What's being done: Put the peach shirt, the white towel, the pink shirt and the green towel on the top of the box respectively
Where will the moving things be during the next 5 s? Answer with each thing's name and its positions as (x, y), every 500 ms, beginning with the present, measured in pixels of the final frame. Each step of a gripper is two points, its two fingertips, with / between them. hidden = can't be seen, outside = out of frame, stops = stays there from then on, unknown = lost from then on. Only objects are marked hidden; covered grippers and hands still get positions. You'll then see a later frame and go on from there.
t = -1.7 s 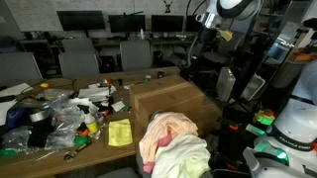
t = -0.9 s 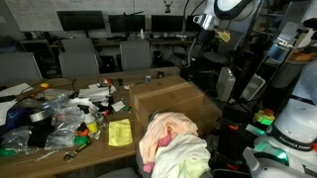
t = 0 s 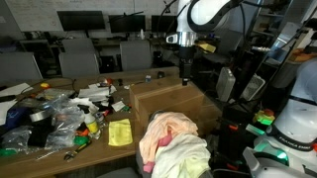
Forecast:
gripper: (181, 77)/(185, 85) (181, 85)/(189, 91) (172, 92)/(177, 100) (168, 97)/(168, 107) (173, 95)/(173, 106) (178, 100)/(182, 110) (176, 101)/(182, 111) (177, 107)/(182, 116) (176, 113)/(181, 122) (174, 115)/(178, 123) (174, 119)/(175, 122)

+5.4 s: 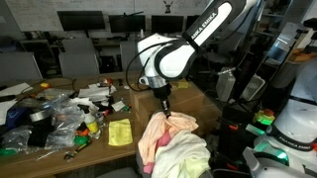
peach shirt: (163, 131) (160, 117) (157, 103) (155, 88) (163, 69) (170, 63) (171, 62) (171, 64) (173, 84) stops
gripper: (169, 116)/(169, 117) (166, 106)/(166, 107) (162, 89)/(161, 90) (156, 67)/(155, 68) (166, 49)/(165, 49) (174, 44)/(173, 44) (175, 45)/(174, 45) (176, 46)/(175, 46) (179, 48)/(172, 48) (182, 58)/(173, 61) (189, 72)/(185, 79)

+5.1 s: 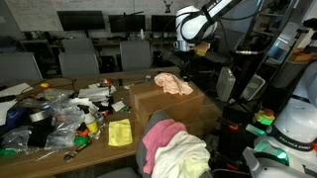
gripper: (190, 74)/(186, 81) (182, 86)/(184, 97) (174, 98)/(176, 109) (166, 106)/(164, 115) (166, 108)/(163, 118) (169, 108)/(166, 119) (177, 116)/(178, 130) (176, 120)/(176, 135) (178, 124)/(179, 140) (184, 133)/(188, 151) (184, 137)/(188, 155)

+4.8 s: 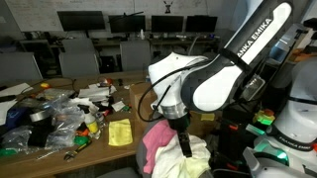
white towel: (178, 151) (178, 151) (178, 151) (178, 152) (178, 151) (174, 145) (168, 124) (158, 94) (160, 74) (162, 68) (162, 67)
gripper: (185, 136)/(189, 155) (182, 137)/(186, 155) (182, 136)/(185, 154) (182, 140)/(184, 149) (180, 140)/(180, 143) (177, 130)/(177, 133) (169, 109)/(169, 111) (160, 75)/(159, 77) (162, 53)/(160, 54) (164, 51)/(163, 52) (165, 51)/(164, 52)

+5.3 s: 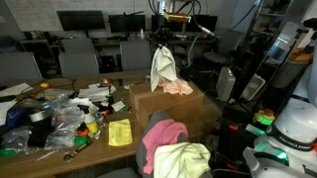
white towel: (162, 66) (159, 92) stops
gripper: (164, 50)/(162, 51) (166, 55)/(159, 56) (176, 68)/(171, 72) (185, 85)/(185, 92) (181, 103)/(186, 113) (175, 110)/(177, 121) (173, 115)/(174, 126) (173, 118)/(171, 129) (173, 118)/(171, 129) (175, 119)/(173, 130) (176, 121)/(175, 127)

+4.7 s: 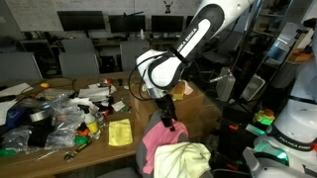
pink shirt: (162, 140) (162, 139) (162, 136) (160, 130) (155, 112) (151, 94) (156, 75) (163, 66) (166, 63) (166, 86) (166, 88)
gripper: (175, 120)/(174, 130) (177, 121)/(176, 125) (176, 122)/(176, 124) (167, 115)/(167, 117) (160, 97)/(159, 99) (155, 78)/(153, 80) (159, 61)/(157, 62) (167, 53)/(165, 53) (170, 50)/(168, 50) (174, 50)/(167, 49) (179, 55)/(168, 55)

